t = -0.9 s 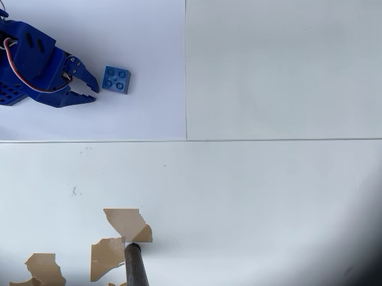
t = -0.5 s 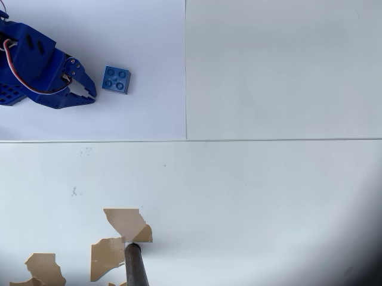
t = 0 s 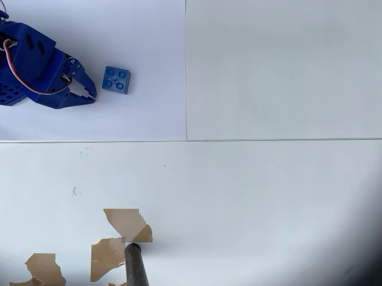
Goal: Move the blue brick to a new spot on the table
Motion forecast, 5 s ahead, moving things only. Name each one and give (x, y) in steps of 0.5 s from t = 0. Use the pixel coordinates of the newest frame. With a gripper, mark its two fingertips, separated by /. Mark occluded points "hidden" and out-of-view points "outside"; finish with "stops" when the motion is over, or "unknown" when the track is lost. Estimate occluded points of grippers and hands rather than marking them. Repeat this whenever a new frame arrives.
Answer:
blue toy brick: (116, 80) (116, 80) (116, 80) (116, 80) (116, 80) (116, 80) (116, 80) (115, 80) (82, 153) (46, 177) (35, 170)
gripper: (96, 99)/(96, 99) (96, 99)/(96, 99) (97, 97)/(97, 97) (98, 97)/(98, 97) (92, 79)/(99, 63) (116, 107)/(126, 70) (117, 94)/(128, 60) (118, 101)/(124, 88) (88, 166)/(102, 160) (40, 182)/(54, 182) (30, 175)/(50, 173)

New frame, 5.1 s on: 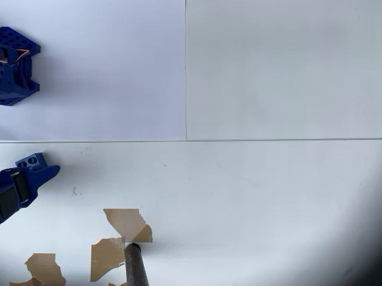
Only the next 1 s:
gripper: (29, 171)/(54, 168) (90, 166)/(103, 157) (124, 63)/(124, 62)

